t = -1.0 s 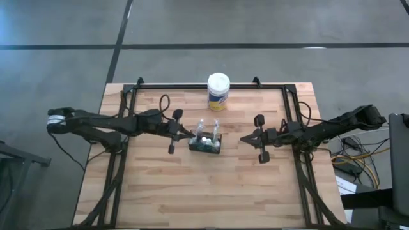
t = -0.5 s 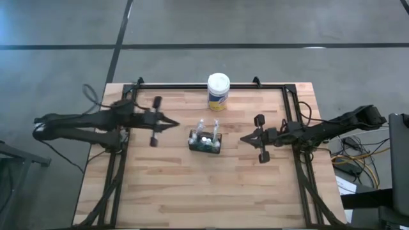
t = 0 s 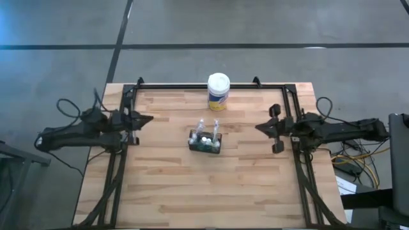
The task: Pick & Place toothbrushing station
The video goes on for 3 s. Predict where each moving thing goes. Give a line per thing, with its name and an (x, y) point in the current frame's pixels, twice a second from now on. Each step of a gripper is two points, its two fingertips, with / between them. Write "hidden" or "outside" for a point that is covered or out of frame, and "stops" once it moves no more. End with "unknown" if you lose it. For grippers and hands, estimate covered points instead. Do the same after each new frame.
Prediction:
robot's left gripper: (157, 118)/(157, 118) (157, 124)/(157, 124) (161, 132)/(161, 132) (161, 136)/(161, 136) (161, 132)/(161, 132) stops

